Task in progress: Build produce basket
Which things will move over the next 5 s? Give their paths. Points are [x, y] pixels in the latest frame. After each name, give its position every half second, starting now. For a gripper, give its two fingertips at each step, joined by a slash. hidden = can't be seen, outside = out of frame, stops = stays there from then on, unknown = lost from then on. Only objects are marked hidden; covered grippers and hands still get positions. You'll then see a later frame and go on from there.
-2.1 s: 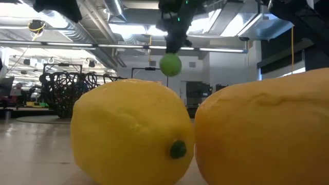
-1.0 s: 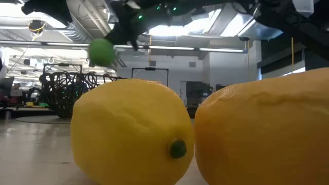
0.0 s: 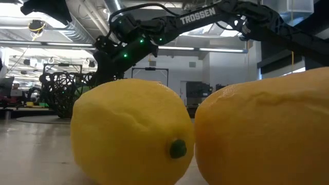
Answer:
green lime: [87, 97] [87, 101] stops
robot's right gripper: [87, 85]/[87, 85] [86, 87]/[88, 88] [86, 80]/[88, 81] [97, 48]/[99, 50] [131, 25]/[133, 27] [179, 19]/[179, 22] outside [265, 16]/[265, 22] [270, 25]/[270, 35] [260, 32]/[260, 41] [258, 39]/[257, 45]

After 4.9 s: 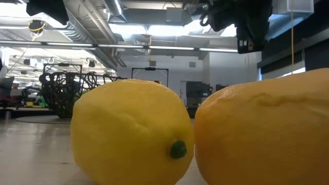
robot's left gripper: [68, 22]/[69, 19] [68, 22]/[69, 19] [65, 22]/[65, 19] [62, 21]/[60, 18] [62, 18]/[58, 15] stops
robot's right gripper: [258, 38]/[257, 43] [260, 55]/[257, 67] [281, 63]/[271, 76] [282, 63]/[272, 75] [281, 63]/[272, 75] [275, 63]/[265, 76] [259, 62]/[252, 75] [245, 78]/[245, 84] [254, 70]/[250, 83] [257, 49]/[248, 61] [286, 39]/[276, 55]

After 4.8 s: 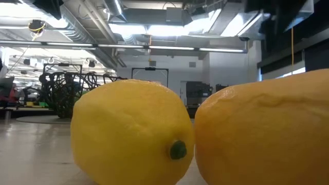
robot's left gripper: [62, 18]/[58, 15] [62, 18]/[58, 15] [62, 18]/[58, 15] [62, 18]/[58, 15] [62, 18]/[58, 15] [67, 15]/[64, 12] stops
robot's right gripper: [279, 37]/[269, 52] [283, 37]/[273, 53] [251, 24]/[250, 45] [282, 61]/[297, 67] [299, 67]/[309, 73] outside/[321, 89] outside/[323, 100] outside/[318, 101] outside [327, 122]/[320, 121] [308, 121]/[308, 121]

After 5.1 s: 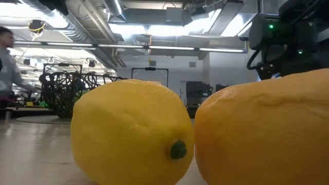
red fruit: hidden [235, 42] [201, 26] [150, 22] [120, 43] [100, 71] [92, 82] stops
robot's left gripper: [69, 13]/[66, 10] [70, 13]/[68, 10] [73, 15]/[73, 11] [70, 18]/[72, 14] stops
robot's right gripper: [301, 118]/[302, 118] [261, 68]/[267, 76] [190, 15]/[196, 27] [143, 23]/[149, 31] [103, 39]/[110, 45] [88, 75]/[95, 78] [87, 88]/[95, 90] [85, 84]/[94, 87] stops

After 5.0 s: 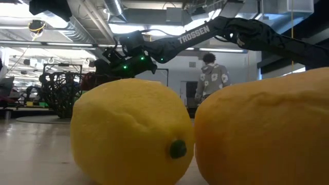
red fruit: [91, 83] [91, 83] [91, 83] [78, 99] [69, 107] stops
robot's left gripper: [71, 18]/[72, 15] [71, 18]/[72, 15] [71, 18]/[72, 15] [71, 18]/[72, 15] [71, 18]/[72, 15] [71, 18]/[72, 15] [71, 18]/[72, 15] [71, 18]/[72, 15] [71, 18]/[72, 15] [76, 13]/[77, 9] outside
robot's right gripper: [85, 84]/[94, 87] [85, 84]/[95, 88] [85, 85]/[96, 89] [82, 77]/[93, 83] [89, 59]/[98, 75] [97, 37]/[96, 61] [101, 44]/[105, 65] [147, 48]/[149, 61] [179, 37]/[181, 52] [198, 14]/[204, 31] outside/[266, 21]

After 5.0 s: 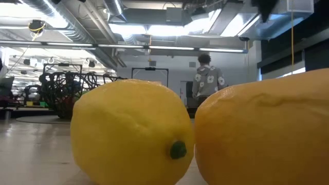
robot's right gripper: outside/[266, 21] outside outside outside outside outside outside outside outside outside outside

